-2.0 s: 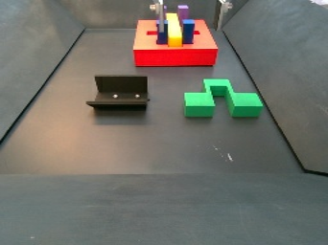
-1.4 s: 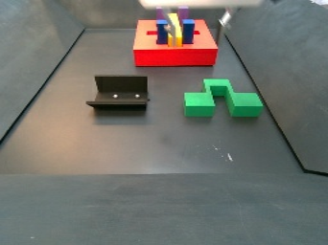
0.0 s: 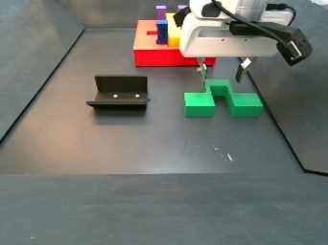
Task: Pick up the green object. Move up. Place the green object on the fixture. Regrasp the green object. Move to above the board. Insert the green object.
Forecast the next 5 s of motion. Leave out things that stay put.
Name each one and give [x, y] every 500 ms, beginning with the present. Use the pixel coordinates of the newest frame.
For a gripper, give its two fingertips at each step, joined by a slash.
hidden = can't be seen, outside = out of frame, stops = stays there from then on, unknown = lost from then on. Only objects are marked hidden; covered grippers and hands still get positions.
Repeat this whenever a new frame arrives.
green arch-shaped block: [222, 99] [222, 99] [222, 99] [222, 99] [222, 99] [222, 99] [223, 98] [223, 98] [223, 100] [228, 83] [220, 78]
gripper: [201, 81]/[235, 80] [201, 85]/[234, 85] [197, 88]/[229, 88] [197, 87]/[229, 87] [198, 89]/[230, 89] [198, 89]/[230, 90] [206, 89]/[220, 89] [206, 89]/[221, 90] [206, 90]/[221, 91] [208, 76]/[224, 77] [201, 68]/[217, 68]

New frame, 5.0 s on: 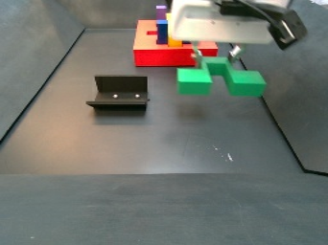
green arch-shaped block: [220, 78] [193, 66] [170, 55] [152, 47] [135, 34] [124, 36] [114, 52] [111, 68] [109, 75] [112, 79] [114, 82]
gripper: [201, 68]/[217, 68] [178, 51]/[195, 52] [159, 46]/[176, 48] [142, 42]/[159, 44] [130, 26]/[148, 27] [117, 20]/[135, 21] [106, 35]/[124, 36] [100, 50]/[117, 50] [99, 53]/[116, 54] [104, 59]/[121, 60] [107, 63]/[124, 64]

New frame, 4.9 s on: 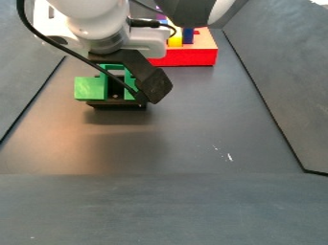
gripper: [106, 62]/[123, 62] [101, 65]/[131, 66] [90, 51]/[129, 54] [85, 46]/[124, 49] [85, 47]/[125, 49] [90, 49]/[131, 51] [97, 45]/[138, 47] [94, 35]/[134, 40] [93, 41]/[133, 44] [94, 57]/[133, 59] [96, 63]/[134, 65]

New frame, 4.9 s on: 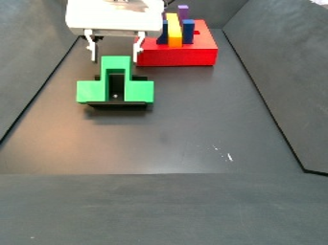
green arch-shaped block: [115, 84] [115, 84] [115, 83] [117, 81] [117, 69] [111, 40] [105, 11] hidden hidden hidden hidden
gripper: [95, 61]/[133, 63] [99, 69]/[136, 70] [109, 70]/[126, 71] [110, 70]/[127, 70] [112, 68]/[129, 68] [110, 66]/[127, 66] outside outside outside outside outside

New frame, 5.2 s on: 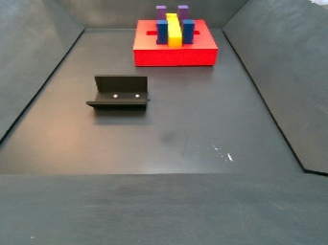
green arch-shaped block: hidden hidden [163, 0] [163, 1] [165, 4] [171, 6] [173, 9] [176, 10] [176, 12] [174, 16] [174, 17]
gripper: outside outside outside outside outside outside outside outside outside [167, 2]/[179, 3] [167, 3]/[180, 4]

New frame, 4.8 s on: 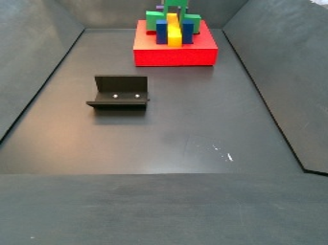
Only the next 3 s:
green arch-shaped block: [174, 17] [174, 18] [174, 19] [174, 21] [175, 23] [175, 26] [174, 30]
gripper: [167, 2]/[179, 4] [167, 3]/[179, 5] [167, 4]/[179, 6] [166, 8]/[179, 9] [169, 10]/[181, 11] [168, 11]/[180, 12] [165, 23]/[177, 23]

